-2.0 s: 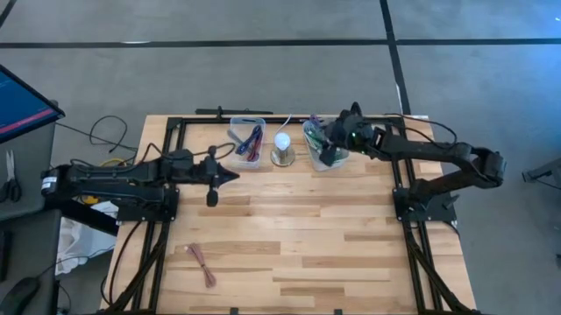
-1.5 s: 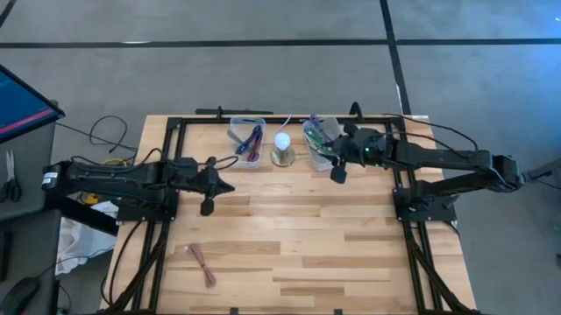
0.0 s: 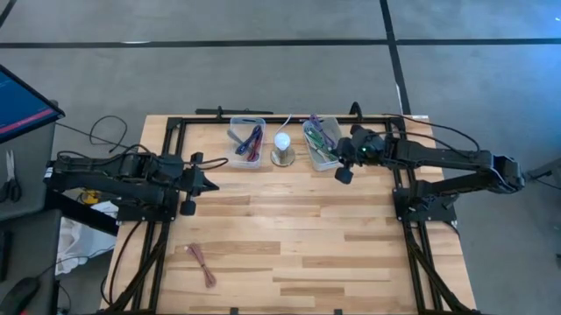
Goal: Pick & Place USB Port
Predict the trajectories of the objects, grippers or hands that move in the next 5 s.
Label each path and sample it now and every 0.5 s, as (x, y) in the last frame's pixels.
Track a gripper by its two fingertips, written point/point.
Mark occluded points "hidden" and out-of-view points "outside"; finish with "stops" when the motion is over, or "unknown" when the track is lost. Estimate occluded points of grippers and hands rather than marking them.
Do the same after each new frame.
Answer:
robot's left gripper: (219, 188)/(219, 188) (219, 188)/(219, 188) (220, 202)/(220, 202) (208, 224)/(208, 224) (206, 229)/(205, 230) (195, 244)/(193, 249) (203, 242)/(198, 250) (201, 249)/(195, 258) (200, 250)/(193, 258) (201, 253)/(199, 256) (212, 248)/(211, 248)

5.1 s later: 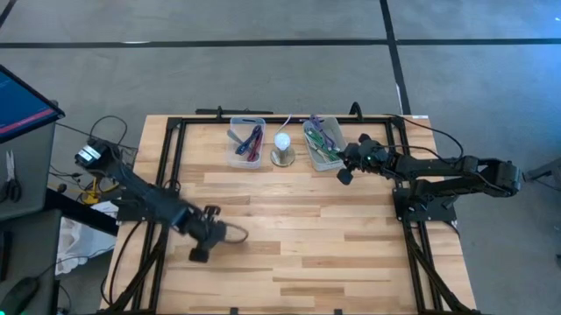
pink coiled USB cable: hidden (260, 192) (266, 169) (268, 162) (268, 161) (268, 160) stops
robot's left gripper: (218, 240)/(218, 241) (255, 193)/(255, 193) (263, 170)/(263, 170) (265, 163)/(265, 164) (265, 162)/(265, 162) stops
robot's right gripper: (335, 154)/(335, 154) (328, 156)/(328, 156) (318, 160)/(318, 157) (298, 167)/(299, 157) (278, 160)/(279, 152) (274, 161)/(274, 153) (273, 162)/(274, 155) (274, 156)/(274, 156) (275, 152)/(275, 152) (274, 158)/(274, 150) (270, 154)/(270, 147)

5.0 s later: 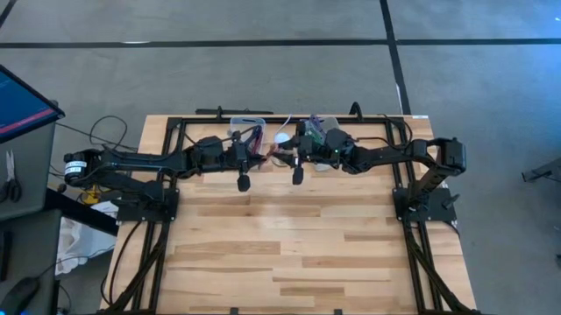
pink coiled USB cable: (267, 156) (270, 153) (293, 145) (317, 140) (327, 139) (333, 138) (335, 142) (337, 145) (338, 148) stops
robot's left gripper: (266, 158)/(266, 159) (266, 157)/(267, 160) (255, 158)/(255, 161) (244, 159)/(245, 160) (244, 159)/(244, 160) (244, 159)/(244, 160) (244, 159)/(244, 160) (244, 159)/(244, 160) (244, 158)/(244, 160) (242, 156)/(242, 157) (232, 167)/(232, 168)
robot's right gripper: (270, 154)/(270, 147) (271, 148)/(271, 147) (285, 143)/(285, 143) (313, 134)/(313, 133) (324, 136)/(324, 136) (331, 128)/(333, 126) (327, 131)/(330, 126) (324, 129)/(332, 120) (332, 122)/(338, 112) (329, 136)/(335, 124) (334, 157)/(336, 143)

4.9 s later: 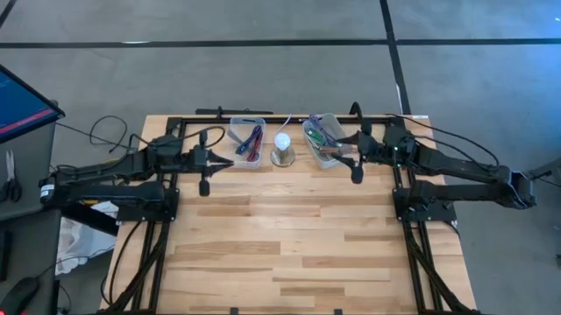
robot's left gripper: (234, 162)/(234, 163) (224, 174)/(224, 176) (221, 180)/(221, 181) (221, 180)/(221, 182) (220, 182)/(220, 184) (219, 188)/(219, 190) stops
robot's right gripper: (332, 155)/(335, 141) (346, 165)/(348, 151) (353, 179)/(353, 165) (355, 184)/(354, 170) (355, 187)/(353, 173) stops

